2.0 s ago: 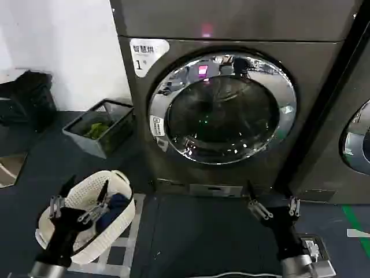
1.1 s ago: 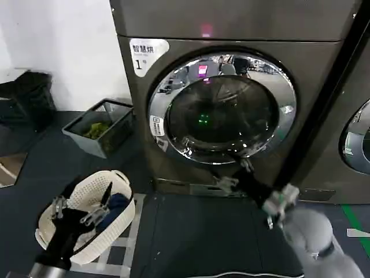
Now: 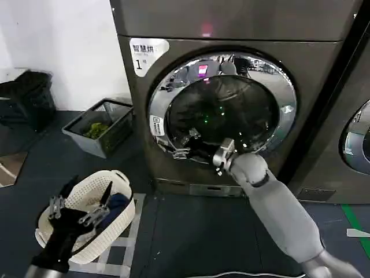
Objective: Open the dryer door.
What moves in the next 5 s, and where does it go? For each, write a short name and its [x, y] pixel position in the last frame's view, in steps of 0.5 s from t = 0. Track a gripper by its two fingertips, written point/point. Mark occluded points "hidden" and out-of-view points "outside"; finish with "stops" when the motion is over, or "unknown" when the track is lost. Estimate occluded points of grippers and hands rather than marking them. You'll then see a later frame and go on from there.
round glass dryer door with chrome rim: [223, 108] [222, 109] [222, 110] [223, 116] [225, 127] [227, 137] [234, 146] [236, 148] [249, 158] [273, 171] [317, 182]
left gripper: [77, 175]/[112, 181] [77, 176]/[111, 182] [77, 177]/[111, 183] [83, 171]/[114, 176] [92, 161]/[118, 166] [101, 150]/[123, 155] [132, 151]/[149, 160] [166, 153]/[183, 169] [199, 158]/[214, 177] [228, 166]/[246, 186] [261, 174]/[275, 200]
right gripper: [157, 143]/[173, 129] [153, 145]/[169, 126] [150, 146]/[165, 122] [155, 164]/[166, 134] [166, 193]/[171, 157] [177, 221]/[175, 180] [197, 233]/[194, 195] [227, 224]/[226, 191] [305, 205]/[299, 177] outside outside

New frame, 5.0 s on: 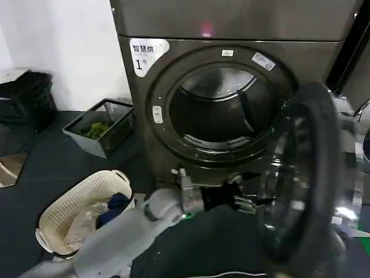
round glass dryer door with chrome rim: [317, 182] [349, 178] [352, 171] [355, 164] [358, 158] stops
left gripper: [261, 174]/[275, 200] [293, 172]/[312, 200] [295, 163]/[315, 189] [298, 153]/[319, 178] [300, 144]/[323, 167] [254, 142]/[273, 166] [194, 162]/[210, 186] [135, 186]/[146, 209] [91, 201]/[95, 227] [75, 203]/[79, 229] [71, 203]/[74, 229]

